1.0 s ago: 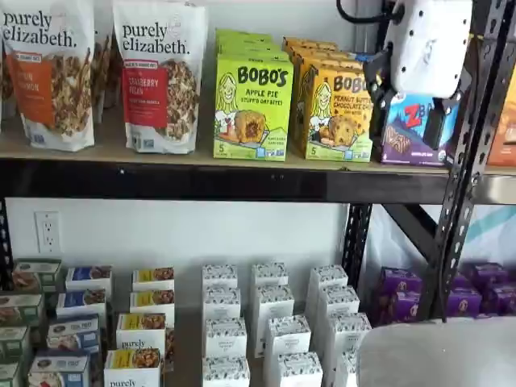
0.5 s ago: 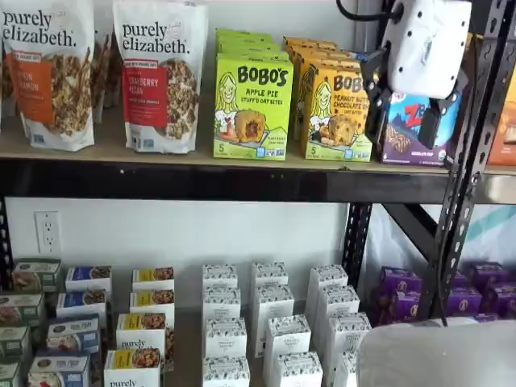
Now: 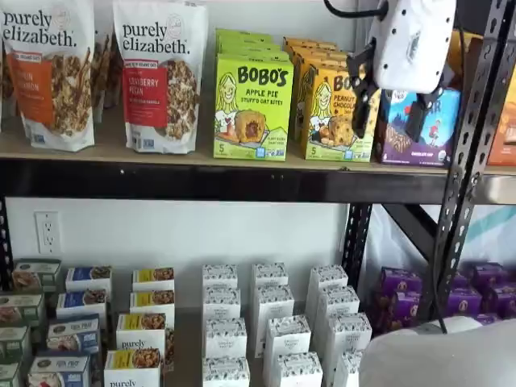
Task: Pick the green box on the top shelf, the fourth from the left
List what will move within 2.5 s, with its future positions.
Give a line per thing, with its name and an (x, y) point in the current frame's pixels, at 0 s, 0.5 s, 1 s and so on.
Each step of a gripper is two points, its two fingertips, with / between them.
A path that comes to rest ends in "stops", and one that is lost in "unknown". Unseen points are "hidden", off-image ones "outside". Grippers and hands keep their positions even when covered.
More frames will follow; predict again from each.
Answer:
white gripper with black fingers: (358, 136)/(412, 141) (333, 114)/(386, 120) (307, 93)/(360, 99) (282, 71)/(335, 77) (266, 63)/(317, 69) (256, 58)/(306, 65)

